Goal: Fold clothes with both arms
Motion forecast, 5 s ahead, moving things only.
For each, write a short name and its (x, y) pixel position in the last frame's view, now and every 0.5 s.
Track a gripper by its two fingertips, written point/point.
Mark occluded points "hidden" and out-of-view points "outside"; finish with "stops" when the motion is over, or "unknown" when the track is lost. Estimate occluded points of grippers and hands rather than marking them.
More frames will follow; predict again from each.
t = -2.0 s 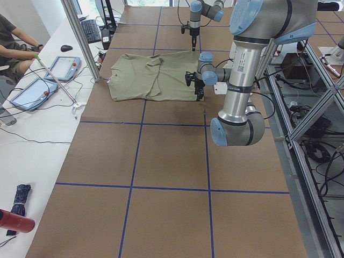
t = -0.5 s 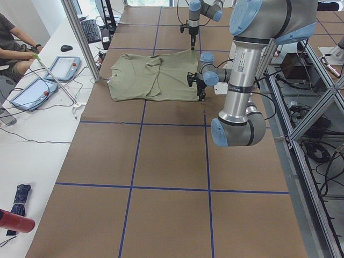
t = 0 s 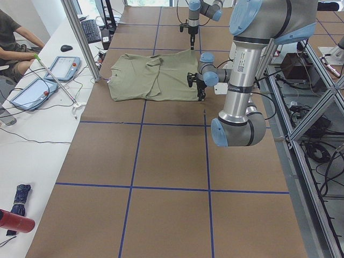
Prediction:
olive green shirt: (155, 77) (155, 76) (156, 76) (157, 75) (162, 75) (167, 75) (165, 76) (159, 77) (156, 78) stops
robot's left gripper: (200, 101)/(199, 97) (200, 100)/(199, 98) (201, 98)/(201, 98) (204, 91)/(204, 91) (214, 83)/(214, 83) (217, 79)/(217, 79) (194, 79)/(194, 79) (170, 84)/(170, 84) (155, 86)/(155, 86) (145, 92)/(145, 92) (139, 93)/(139, 93)
robot's right gripper: (192, 50)/(192, 50) (192, 50)/(192, 50) (192, 50)/(192, 49) (193, 46)/(193, 46) (204, 37)/(204, 37) (203, 35)/(203, 35) (183, 36)/(183, 36) (164, 37)/(164, 37) (151, 39)/(151, 39) (142, 45)/(142, 45) (139, 48)/(139, 48)

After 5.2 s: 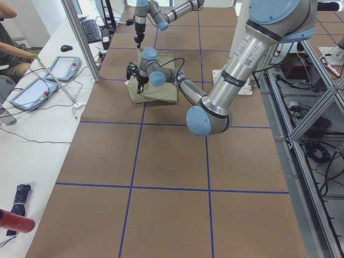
olive green shirt: (153, 78) (152, 79) (152, 79) (152, 79) (152, 79) (152, 80) (152, 80) (152, 80) (152, 80) (155, 78) (167, 72)
robot's left gripper: (138, 94)/(138, 94) (136, 96)/(136, 95) (134, 97)/(134, 96) (134, 96)/(134, 95) (134, 99)/(135, 89) (135, 96)/(135, 86) (135, 96)/(136, 86) (136, 96)/(136, 86) (136, 98)/(137, 87) (136, 97)/(137, 87) (138, 96)/(139, 85)
robot's right gripper: (139, 48)/(139, 48) (138, 48)/(138, 48) (138, 48)/(138, 48) (139, 50)/(139, 50) (139, 50)/(143, 47) (156, 52)/(159, 49) (167, 56)/(169, 52) (168, 57)/(170, 54) (169, 57)/(170, 56) (173, 53)/(173, 53) (190, 46)/(190, 46)

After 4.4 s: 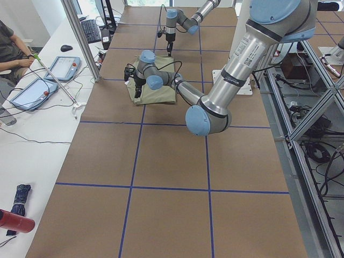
olive green shirt: (152, 80) (164, 74) (177, 67) (185, 63) (185, 64) (185, 64) (185, 64) (185, 64) (185, 64) (185, 64) (183, 66)
robot's left gripper: (136, 98)/(137, 87) (137, 96)/(138, 85) (141, 96)/(142, 85) (143, 91)/(144, 81) (159, 87)/(159, 76) (176, 86)/(173, 76) (180, 90)/(176, 81) (184, 91)/(180, 82) (183, 89)/(180, 82) (183, 88)/(180, 82) (181, 86)/(181, 85)
robot's right gripper: (171, 55)/(171, 55) (185, 47)/(185, 47) (207, 46)/(207, 46) (220, 47)/(220, 46) (205, 44)/(207, 42) (193, 40)/(195, 40) (191, 42)/(193, 41) stops

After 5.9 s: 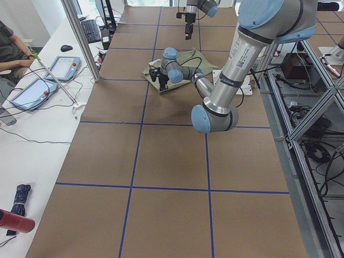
olive green shirt: (178, 70) (171, 73) (164, 76) (157, 78) stops
robot's left gripper: (161, 90)/(161, 90) (139, 93)/(139, 93) (125, 89)/(125, 89) (120, 87)/(120, 87) (115, 89)/(116, 82) (121, 91)/(123, 80) (131, 90)/(133, 79) (135, 90)/(137, 78) (136, 92)/(138, 80) stops
robot's right gripper: (187, 41)/(189, 40) (187, 41)/(189, 40) (187, 40)/(189, 40) (187, 40)/(189, 40) (186, 40)/(188, 40) (180, 46)/(182, 45) (177, 60)/(176, 55) (179, 69)/(175, 62) (183, 72)/(179, 65) stops

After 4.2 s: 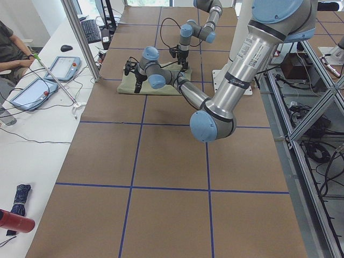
robot's right gripper: (183, 72)/(179, 65) (183, 72)/(179, 65) (182, 70)/(178, 63) (182, 63)/(179, 56) (181, 63)/(177, 56) (178, 71)/(174, 64) (180, 73)/(177, 69) stops

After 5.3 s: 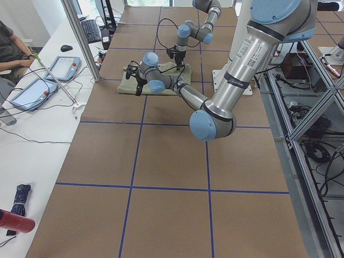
robot's left gripper: (137, 95)/(139, 84) (138, 94)/(141, 83) (140, 94)/(142, 83) (140, 94)/(142, 83) (140, 92)/(142, 81) (140, 90)/(143, 79) (140, 88)/(143, 77) (140, 87)/(143, 75) (140, 87)/(143, 75) (140, 87)/(143, 75) (141, 84)/(144, 72)
robot's right gripper: (177, 70)/(177, 70) (178, 64)/(178, 64) (181, 61)/(180, 59) (175, 61)/(172, 55) (162, 64)/(159, 57) (152, 69)/(149, 62) (151, 67)/(149, 60) (153, 67)/(150, 60) (155, 68)/(152, 61) stops

